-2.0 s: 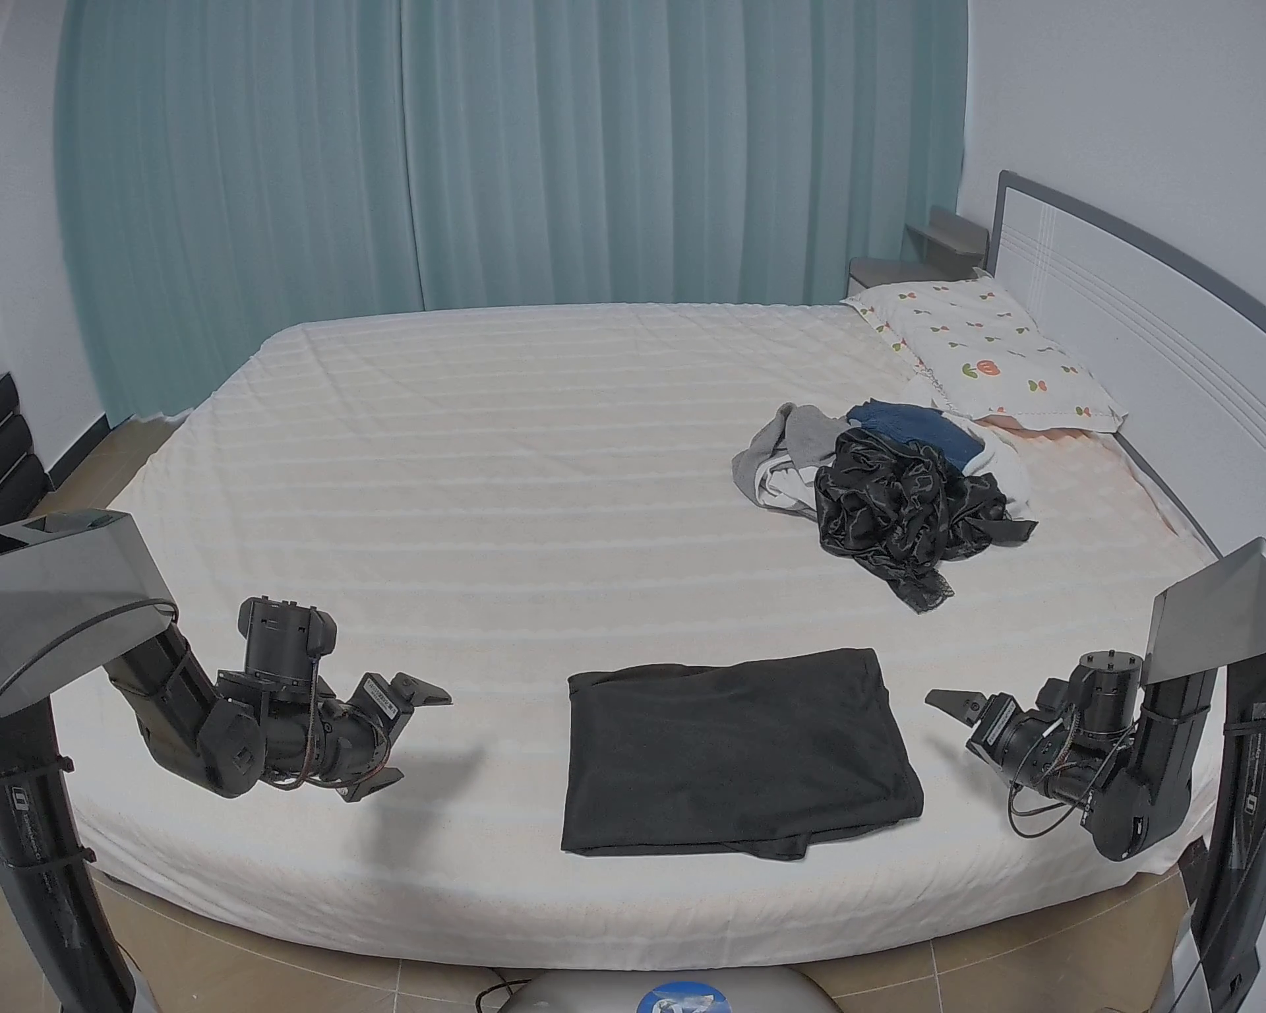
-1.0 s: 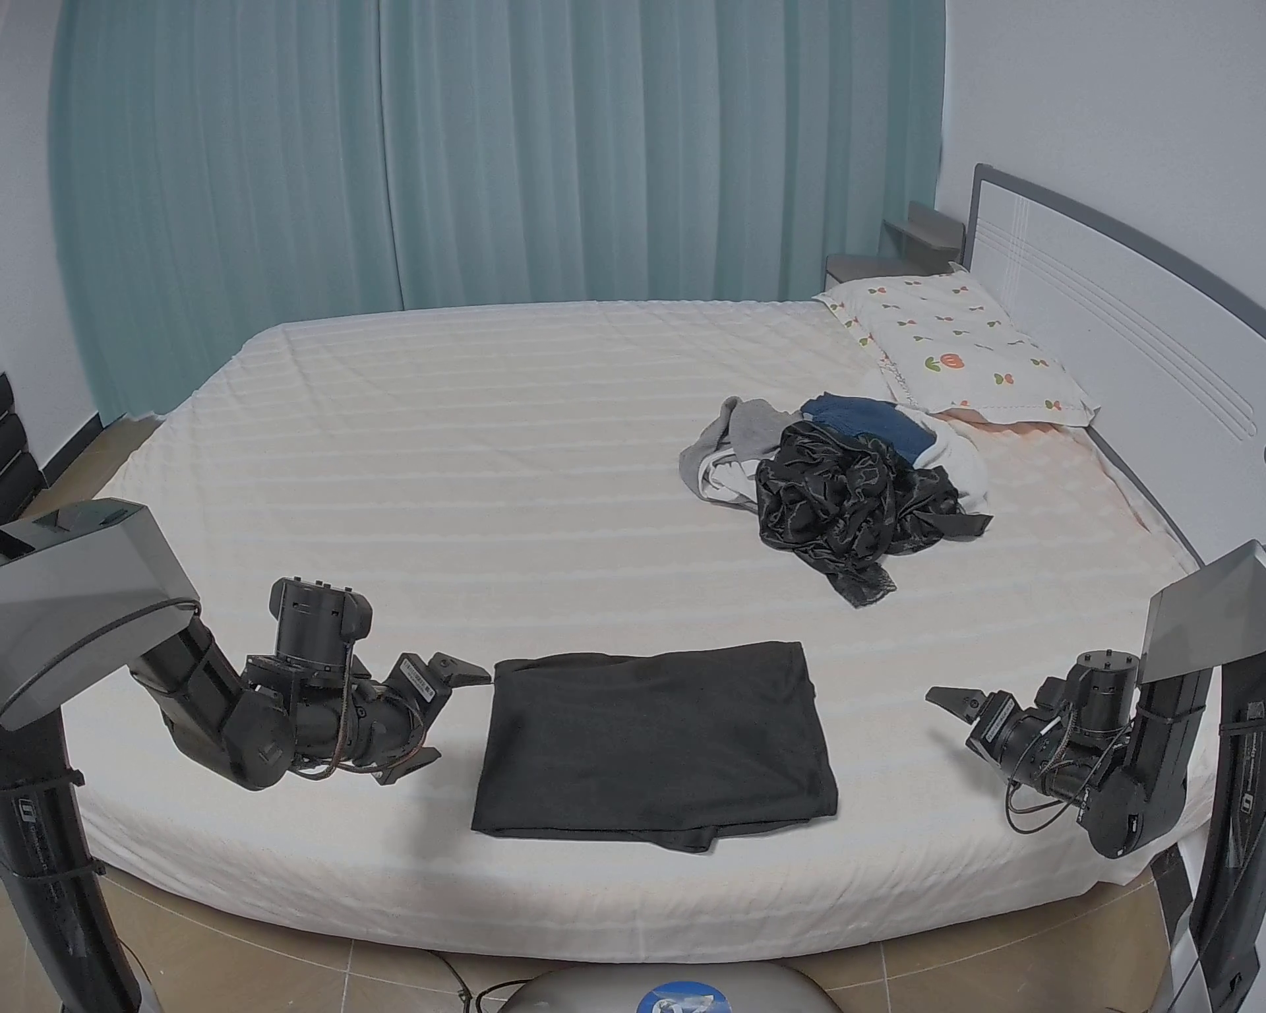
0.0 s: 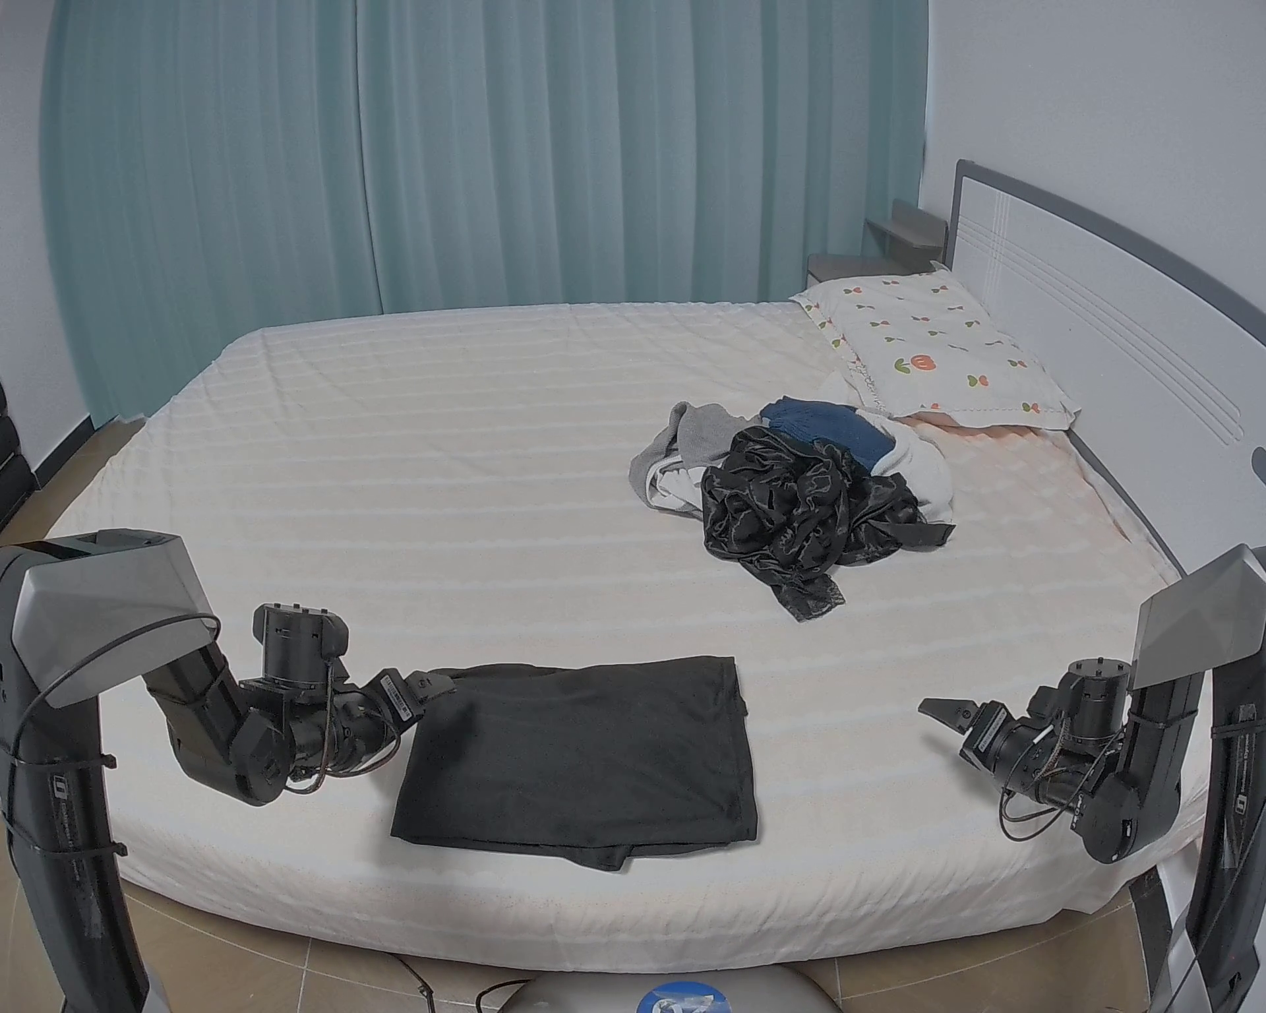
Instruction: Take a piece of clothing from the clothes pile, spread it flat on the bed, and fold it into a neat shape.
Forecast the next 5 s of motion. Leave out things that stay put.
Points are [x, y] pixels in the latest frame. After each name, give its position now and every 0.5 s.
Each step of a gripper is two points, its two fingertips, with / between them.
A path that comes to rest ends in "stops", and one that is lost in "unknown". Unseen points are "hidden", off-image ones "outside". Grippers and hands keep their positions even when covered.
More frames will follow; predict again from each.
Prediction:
robot's left gripper: [394, 736]/[454, 689] [410, 746]/[469, 703] [426, 747]/[484, 707] [449, 733]/[454, 730] [446, 735]/[451, 732] [439, 732]/[444, 728] [436, 739]/[441, 735] [431, 739]/[436, 735] [430, 743]/[435, 738] [401, 764]/[457, 718] [414, 711]/[467, 659]
robot's right gripper: [925, 699]/[964, 745] [914, 708]/[953, 752] [912, 708]/[952, 753] [912, 710]/[952, 754] [913, 710]/[952, 754] [913, 711]/[953, 755] [913, 711]/[953, 755] [913, 711]/[953, 756] [913, 712]/[953, 756] [910, 714]/[951, 758] [888, 726]/[933, 767]

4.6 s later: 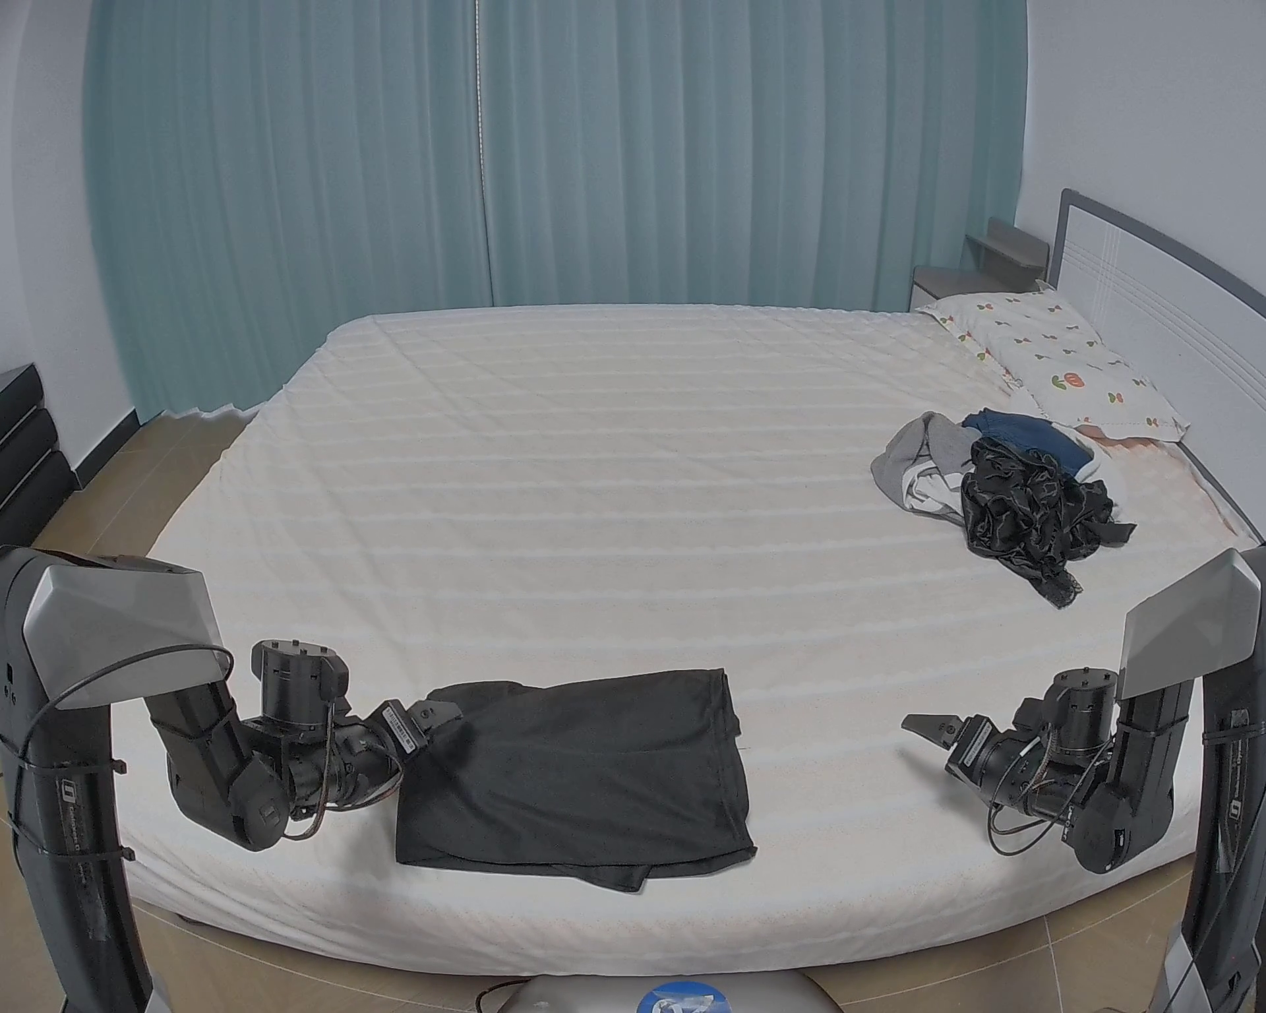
robot's left gripper: [399, 749]/[456, 699] [415, 713]/[468, 661] [428, 691]/[432, 688] [419, 692]/[422, 688] [422, 695]/[425, 691] [422, 696]/[425, 693] [422, 697]/[425, 694] [407, 716]/[444, 674] [392, 721]/[441, 664] [326, 636]/[374, 575] [209, 548]/[270, 487]
robot's right gripper: [907, 715]/[949, 759] [886, 728]/[932, 769] [891, 719]/[938, 760] [828, 693]/[882, 730] [719, 651]/[786, 680] [685, 667]/[730, 683] [724, 671]/[727, 672] [698, 659]/[749, 678] [760, 647]/[825, 677] [918, 624]/[978, 661] [1061, 602]/[1116, 625]

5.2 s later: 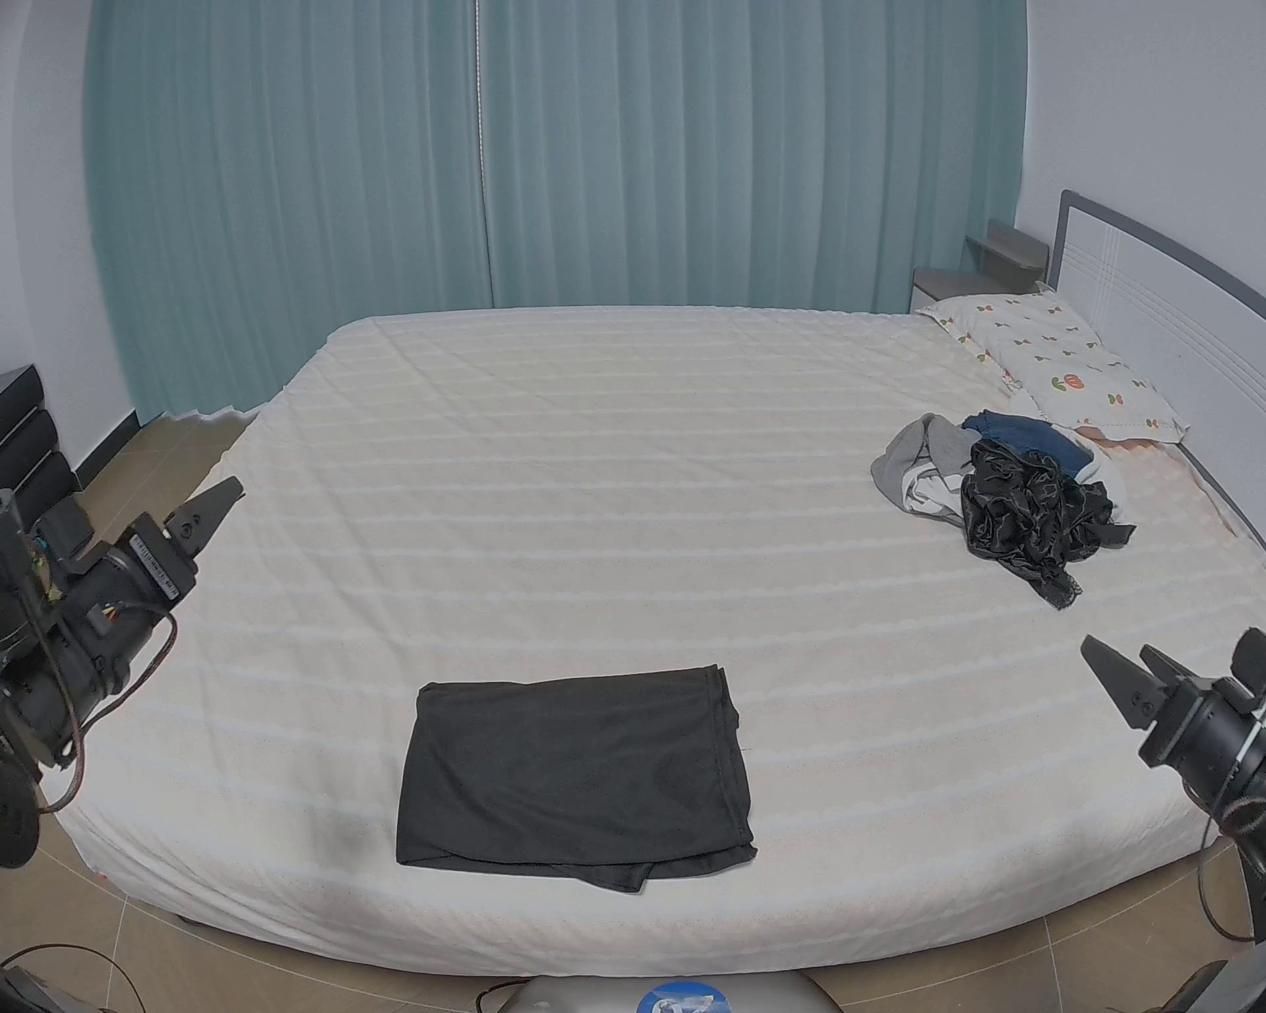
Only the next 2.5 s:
robot's left gripper: [165, 551]/[226, 491] [71, 641]/[137, 630] [32, 769]/[115, 824] [55, 825]/[151, 890] [28, 824]/[117, 865] [73, 849]/[167, 908]
robot's right gripper: [1103, 649]/[1157, 656] [1163, 822]/[1225, 777] [1227, 815]/outside [1231, 835]/outside [1197, 846]/[1263, 804] [1191, 852]/[1258, 808]

